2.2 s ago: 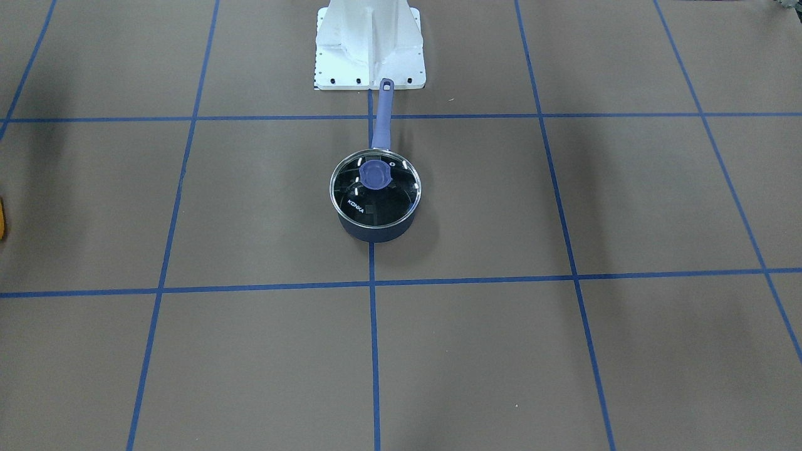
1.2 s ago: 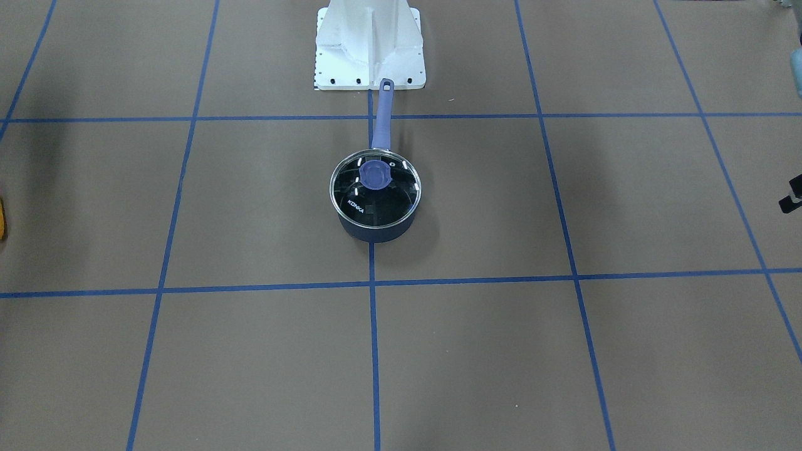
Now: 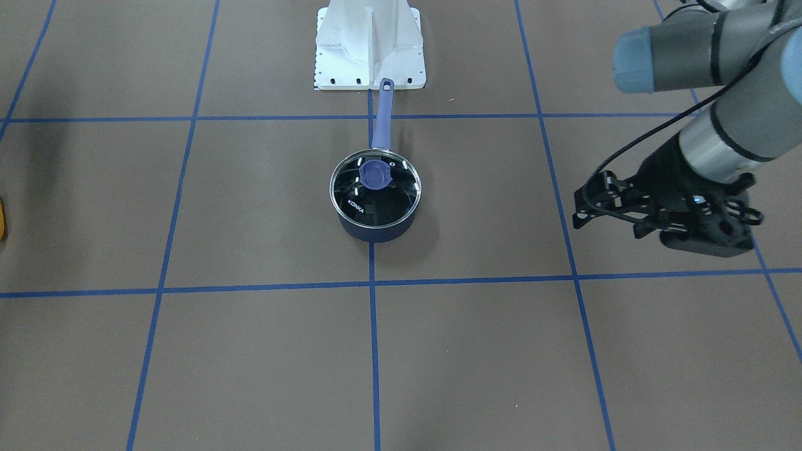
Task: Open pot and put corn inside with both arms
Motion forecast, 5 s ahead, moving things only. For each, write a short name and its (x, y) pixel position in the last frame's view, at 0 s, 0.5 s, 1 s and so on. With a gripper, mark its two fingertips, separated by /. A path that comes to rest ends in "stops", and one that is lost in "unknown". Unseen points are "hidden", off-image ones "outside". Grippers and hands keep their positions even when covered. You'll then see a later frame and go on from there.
robot's left gripper: (580, 231)/(523, 221) (499, 231)/(442, 220) (460, 221)/(406, 209) (433, 209)/(380, 197) (423, 203)/(371, 190) (423, 202)/(371, 189) (424, 202)/(373, 189) (426, 203)/(375, 190) stops

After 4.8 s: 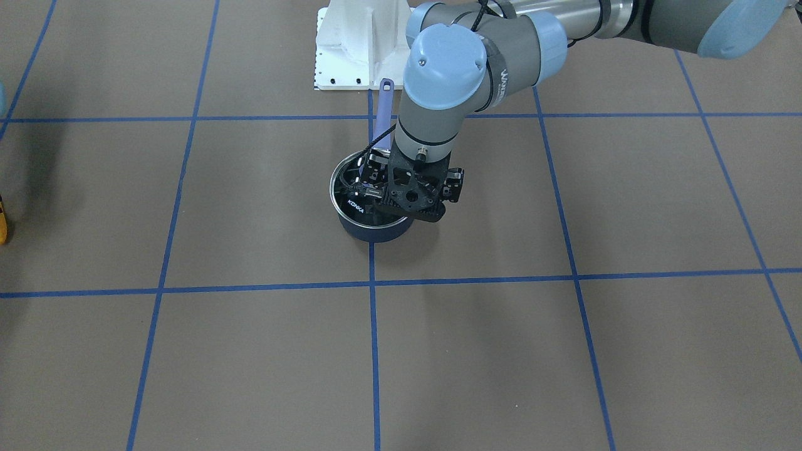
glass lid with blue knob: (375, 188) (375, 188) (375, 188) (375, 188) (375, 188) (375, 188) (375, 188) (396, 197) (446, 210) (510, 222) (571, 233)
yellow corn cob: (0, 222) (3, 220) (6, 219) (17, 214) (35, 210) (62, 209) (98, 207) (174, 199) (248, 189) (309, 179) (365, 172)
robot's left gripper: (431, 204)/(380, 192) (427, 196)/(376, 182) (410, 183)/(362, 168) (403, 180)/(357, 166) (396, 181)/(354, 169) (391, 184)/(356, 174) (389, 183)/(358, 174) (404, 188)/(370, 178) (465, 204)/(431, 194) (542, 221)/(507, 208) (593, 230)/(559, 217)
robot's right gripper: outside (1, 209)/outside (12, 201)/outside (30, 198)/(10, 208) (41, 201)/(20, 210) (69, 198)/(49, 207) (102, 196)/(82, 205) (176, 190)/(157, 199) (282, 169)/(264, 176) (344, 151)/(327, 159) (372, 162)/(354, 171)

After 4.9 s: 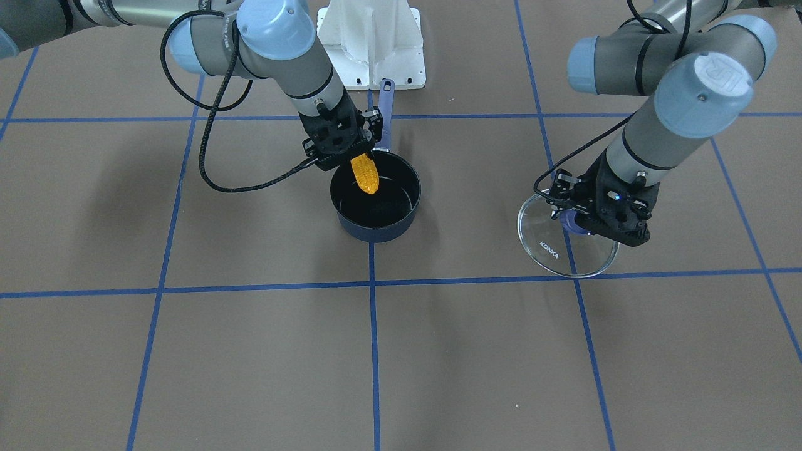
glass lid with blue knob: (568, 233) (602, 231) (634, 230) (631, 234) (627, 238) (624, 237) (621, 236) (617, 236) stops
yellow corn cob: (363, 170) (376, 184) (388, 197) stops
robot's left gripper: (590, 230)/(556, 216) (625, 233)/(591, 219) (659, 230)/(626, 216) (659, 239)/(629, 225) (651, 241)/(623, 227) (648, 241)/(620, 227) (642, 240)/(614, 226) (640, 240)/(611, 226) (647, 242)/(607, 221) (678, 248)/(634, 227) (747, 251)/(695, 232)
robot's right gripper: (370, 161)/(353, 169) (386, 158)/(345, 175) (388, 156)/(345, 174) (383, 161)/(339, 180) (383, 161)/(338, 180) (382, 161)/(337, 180) (381, 162)/(336, 181) (380, 162)/(336, 181) (371, 165)/(326, 184) (295, 191)/(247, 207) (196, 221)/(143, 231)

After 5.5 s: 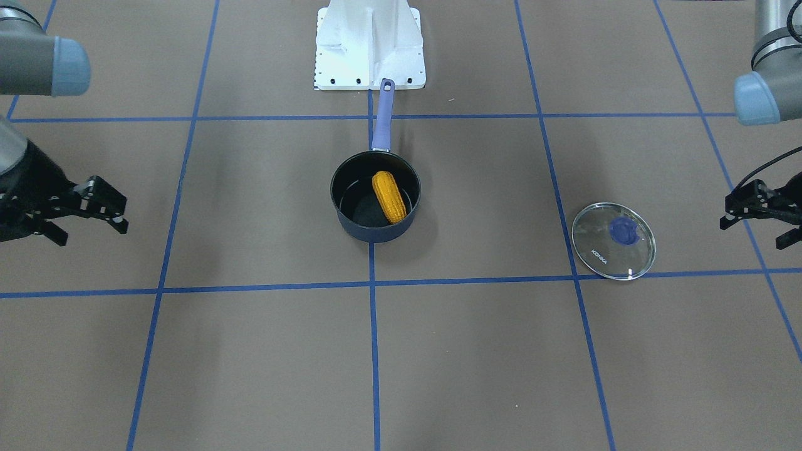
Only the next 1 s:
robot's left gripper: outside/(755, 217) outside/(799, 201) outside
robot's right gripper: (45, 232)/outside outside outside

